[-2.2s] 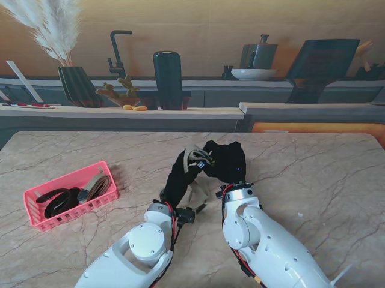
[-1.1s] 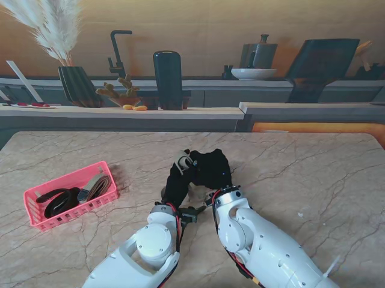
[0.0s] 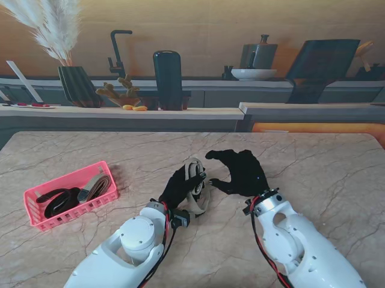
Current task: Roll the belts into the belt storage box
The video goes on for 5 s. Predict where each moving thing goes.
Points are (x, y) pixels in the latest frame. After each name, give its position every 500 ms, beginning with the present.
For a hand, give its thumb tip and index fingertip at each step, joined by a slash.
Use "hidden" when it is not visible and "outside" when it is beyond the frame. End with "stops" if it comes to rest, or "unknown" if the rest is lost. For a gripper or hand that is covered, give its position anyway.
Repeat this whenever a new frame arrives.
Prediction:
grey-beige canvas belt: (196, 186) (197, 191) (197, 195) (197, 195) (198, 195) (199, 186) (202, 173) (205, 168) (209, 162) (200, 168) (192, 174)
left hand: (203, 175)/(196, 163) (207, 179)/(199, 169) (209, 180)/(201, 172) (210, 183)/(201, 174) (209, 188)/(201, 177) (206, 183)/(199, 171) (202, 174)/(197, 160) (205, 175)/(201, 162) (208, 177)/(204, 163) (206, 171)/(199, 160) (201, 167)/(191, 153)
right hand: (209, 181)/(206, 157) (219, 186)/(201, 164) (210, 187)/(190, 168) (207, 187)/(189, 171) (208, 188)/(193, 174) (210, 179)/(198, 165) (213, 166)/(208, 150) (217, 160)/(213, 144) (220, 155)/(218, 139) (209, 165)/(205, 148) (196, 177)/(191, 156)

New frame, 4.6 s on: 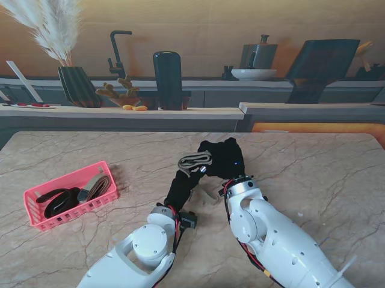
grey-beige canvas belt: (196, 170) (190, 175) (188, 178) (187, 176) (189, 174) (190, 175) (190, 176) (188, 176) (188, 176) (191, 179) (195, 189)
left hand: (204, 169)/(196, 158) (200, 166)/(189, 151) (198, 172)/(188, 161) (199, 171)/(189, 159) (201, 170)/(192, 157) (201, 170)/(196, 159) (200, 170)/(198, 161) (197, 168)/(195, 160) (196, 167)/(195, 161) (200, 170)/(197, 165) (206, 181)/(206, 173)
right hand: (205, 170)/(200, 151) (193, 179)/(189, 158) (190, 188)/(184, 163) (189, 191)/(185, 162) (189, 190)/(190, 158) (198, 188)/(197, 163) (206, 187)/(201, 168) (204, 189)/(197, 172) (202, 192)/(195, 175) (207, 192)/(198, 175) (217, 186)/(202, 164)

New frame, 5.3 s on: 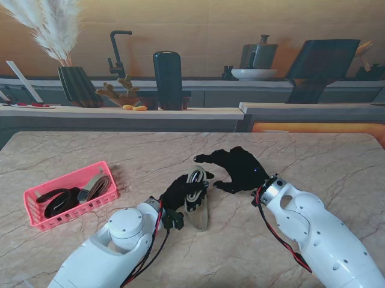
grey-beige canvas belt: (196, 193) (198, 197) (200, 191) (203, 180) (209, 165) (213, 153) (207, 156) (197, 162) (189, 168) (186, 173) (192, 176)
left hand: (207, 184)/(212, 176) (209, 188)/(215, 179) (208, 186)/(208, 177) (206, 179)/(201, 170) (206, 179)/(204, 167) (207, 179)/(209, 165) (209, 174)/(208, 161) (206, 169)/(201, 157) (199, 165)/(192, 155) (195, 167)/(188, 152) (202, 169)/(198, 158)
right hand: (214, 184)/(195, 159) (211, 187)/(191, 173) (211, 182)/(197, 170) (213, 169)/(205, 156) (221, 153)/(215, 139) (226, 141)/(221, 126) (215, 144)/(213, 128) (203, 155)/(200, 139) (197, 170)/(192, 151) (188, 181)/(188, 160) (200, 184)/(196, 162)

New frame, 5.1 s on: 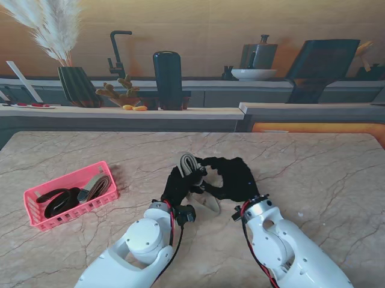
grey-beige canvas belt: (194, 176) (200, 187) (204, 193) (204, 197) (203, 193) (203, 185) (206, 163) (203, 159) (192, 167) (186, 170) (184, 172)
left hand: (204, 169)/(200, 160) (211, 184)/(212, 179) (215, 191)/(217, 187) (217, 194)/(215, 187) (213, 188)/(211, 181) (208, 179)/(205, 173) (202, 168)/(196, 159) (206, 170)/(202, 157) (200, 168)/(192, 157) (195, 164)/(185, 151) (195, 169)/(189, 156)
right hand: (202, 184)/(198, 162) (224, 189)/(207, 167) (220, 183)/(194, 166) (215, 187)/(193, 176) (213, 182)/(195, 172) (213, 174)/(199, 163) (217, 154)/(212, 138) (209, 153)/(207, 136) (199, 165)/(195, 148) (191, 177)/(189, 157) (189, 189)/(189, 163)

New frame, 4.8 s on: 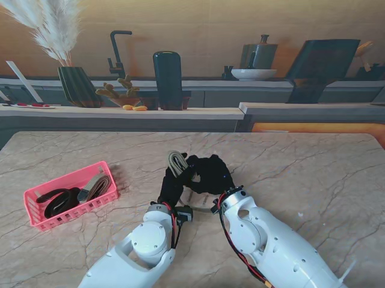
grey-beige canvas belt: (183, 171) (185, 173) (198, 184) (203, 196) (204, 199) (205, 201) (205, 182) (207, 157) (200, 157) (190, 163) (184, 172)
left hand: (193, 167)/(186, 154) (198, 173)/(192, 158) (211, 183)/(208, 177) (213, 194)/(217, 188) (213, 199)/(215, 192) (213, 200)/(215, 195) (202, 173)/(196, 169) (204, 173)/(204, 164) (201, 169)/(197, 161) (199, 168)/(189, 163) (194, 169)/(188, 160)
right hand: (186, 183)/(188, 160) (194, 197)/(191, 167) (215, 188)/(207, 172) (220, 186)/(199, 172) (214, 189)/(189, 178) (212, 192)/(195, 183) (212, 176)/(200, 163) (212, 157)/(209, 139) (207, 159)/(203, 140) (200, 170)/(193, 149) (191, 185)/(185, 161)

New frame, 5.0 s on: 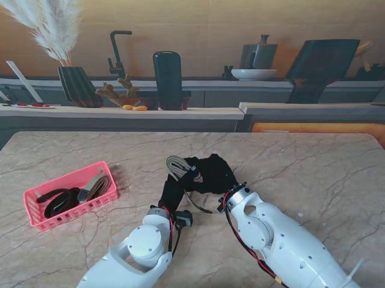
grey-beige canvas belt: (184, 172) (184, 172) (192, 181) (202, 192) (204, 198) (203, 197) (207, 180) (206, 166) (199, 161) (189, 162) (188, 162)
left hand: (194, 169)/(188, 160) (198, 175)/(194, 162) (206, 183)/(204, 174) (215, 194)/(214, 187) (217, 201)/(218, 192) (214, 197)/(211, 189) (201, 174)/(203, 169) (199, 169)/(195, 160) (194, 164)/(185, 159) (187, 161)/(175, 155) (189, 160)/(176, 152)
right hand: (191, 185)/(185, 161) (194, 197)/(192, 168) (206, 193)/(194, 169) (218, 187)/(193, 168) (218, 189)/(191, 177) (215, 190)/(195, 181) (218, 180)/(207, 164) (215, 169)/(210, 151) (207, 166)/(206, 147) (193, 173)/(196, 154) (187, 177)/(196, 158)

